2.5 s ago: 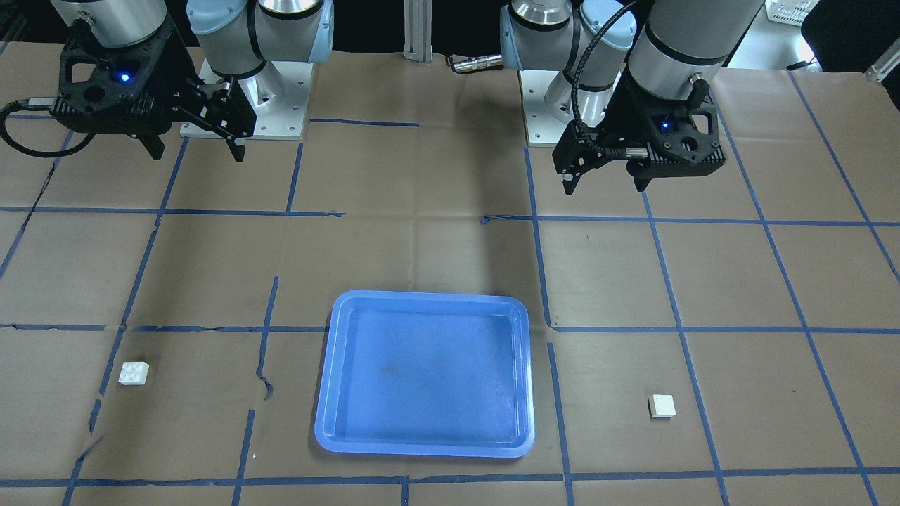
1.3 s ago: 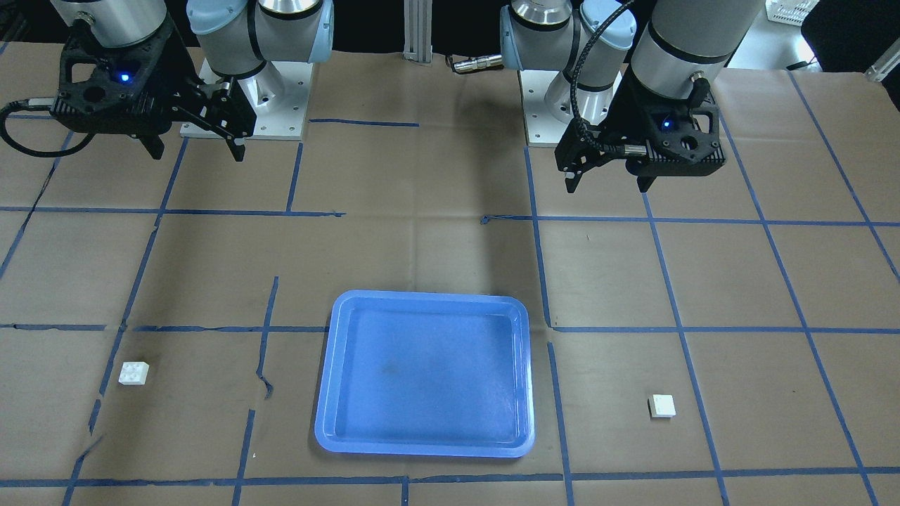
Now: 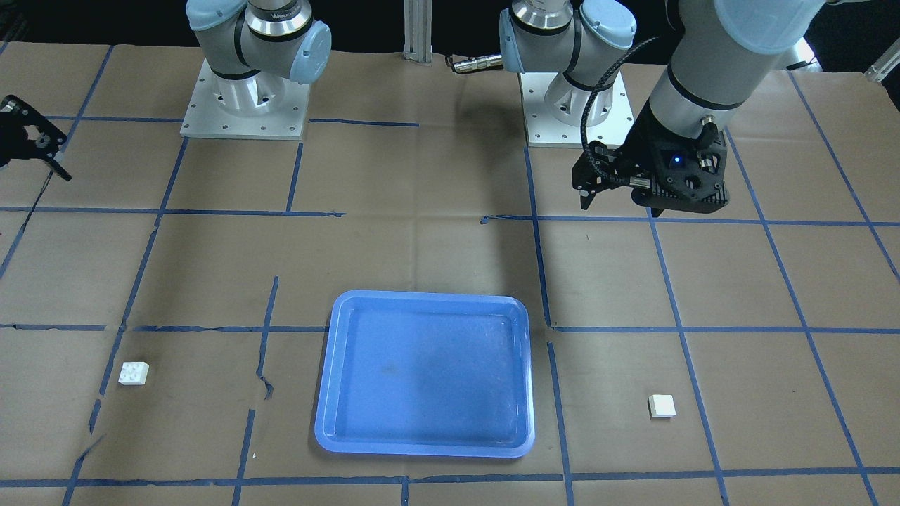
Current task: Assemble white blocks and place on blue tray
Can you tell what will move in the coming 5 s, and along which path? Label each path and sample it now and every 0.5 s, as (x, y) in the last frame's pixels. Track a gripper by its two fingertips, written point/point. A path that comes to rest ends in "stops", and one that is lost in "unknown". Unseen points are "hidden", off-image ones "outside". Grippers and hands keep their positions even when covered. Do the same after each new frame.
white studded block: (662, 406) (662, 406) (662, 406) (663, 406) (664, 406) (665, 406) hidden hidden hidden hidden (449, 353)
robot's left gripper: (648, 216)/(585, 208) (671, 287)/(609, 274) (697, 362)/(641, 356) (705, 396)/(653, 393) (695, 407)/(645, 405) (676, 408)/(650, 406) (671, 403)/(651, 401) (605, 385)/(583, 383) (504, 353)/(483, 345) (457, 324)/(444, 309) (451, 352)/(445, 333)
robot's right gripper: (65, 181)/(0, 231) (25, 207)/outside (43, 236)/(14, 299) (88, 299)/(67, 360) (124, 352)/(107, 409) (142, 353)/(127, 407) (131, 347)/(114, 398) (134, 347)/(120, 392) (130, 357)/(120, 386) (128, 363)/(122, 383) (121, 367)/(113, 388)

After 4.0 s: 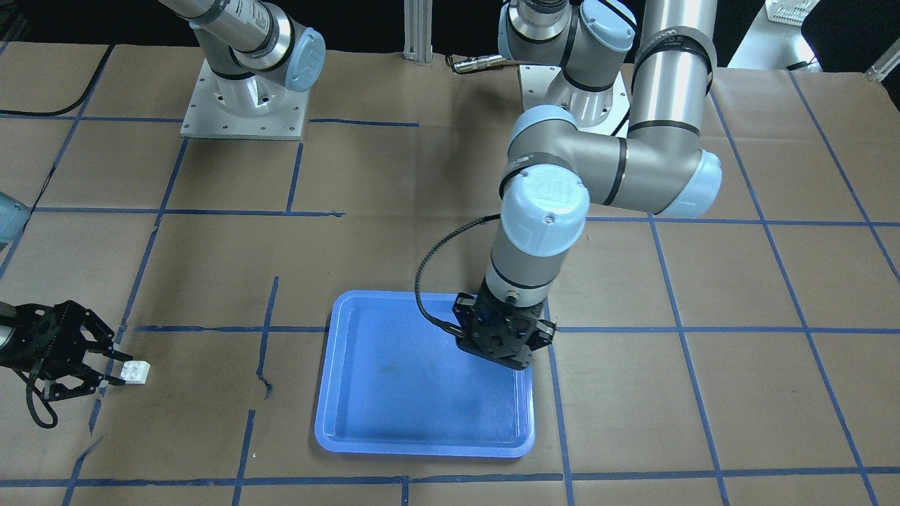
white studded block: (135, 371) (134, 371) (133, 371) (164, 343) (207, 309) (236, 302) (251, 312) (266, 323) (315, 337) (364, 351) (413, 365)
robot's left gripper: (504, 353)/(483, 345) (457, 324)/(444, 309) (451, 352)/(445, 333) (451, 368)/(449, 350) (453, 369)/(452, 351) (449, 373)/(447, 353) (454, 373)/(450, 346) (507, 352)/(490, 311) (571, 276)/(537, 240) (600, 207)/(548, 192) (618, 183)/(550, 177)
robot's right gripper: (130, 357)/(120, 386) (128, 363)/(122, 383) (121, 367)/(113, 388) (155, 330)/(148, 352) (203, 297)/(199, 320) (226, 287)/(223, 309) (234, 292)/(230, 314) (261, 312)/(256, 333) (337, 333)/(332, 355) (398, 341)/(395, 362) (408, 354)/(405, 373)

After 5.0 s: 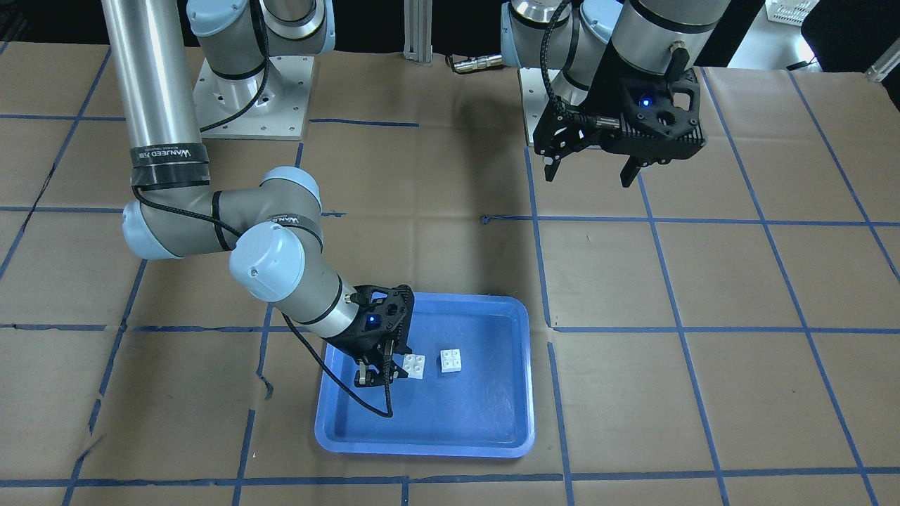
white studded block: (413, 365) (418, 363) (422, 361) (426, 359) stops
robot's left gripper: (618, 183)/(550, 177) (610, 189)/(542, 185) (610, 193)/(541, 188) (621, 191)/(552, 188) (626, 187)/(556, 184) (632, 184)/(562, 181) (647, 176)/(578, 174) stops
robot's right gripper: (408, 354)/(405, 373) (412, 357)/(409, 376) (420, 351)/(416, 370) (420, 349)/(417, 368) (426, 346)/(423, 365) (429, 345)/(426, 364) (429, 345)/(426, 364) (430, 346)/(426, 365) (430, 342)/(425, 368) (429, 328)/(420, 377) (426, 328)/(415, 378)

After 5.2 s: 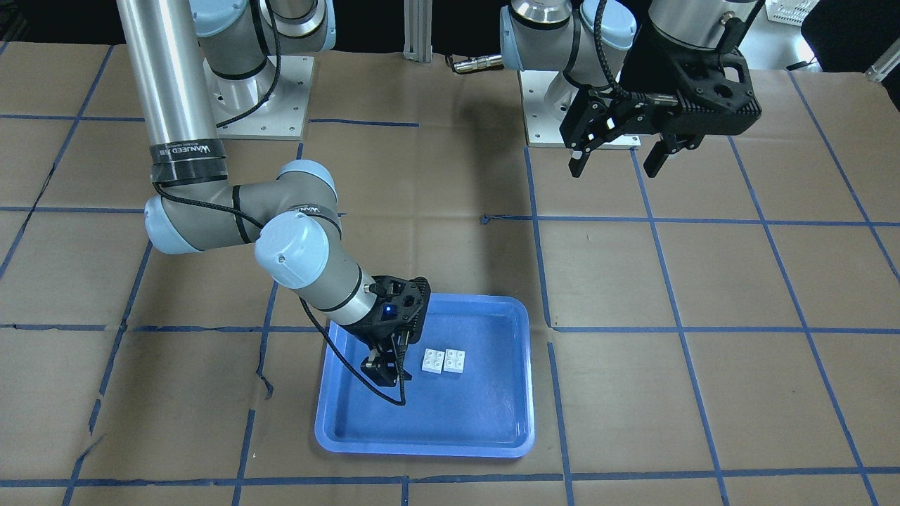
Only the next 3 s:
robot's right gripper: (419, 324)/(407, 375) (371, 298)/(345, 349) (316, 265)/(261, 303) (255, 207)/(182, 224) (239, 170)/(164, 164) stops

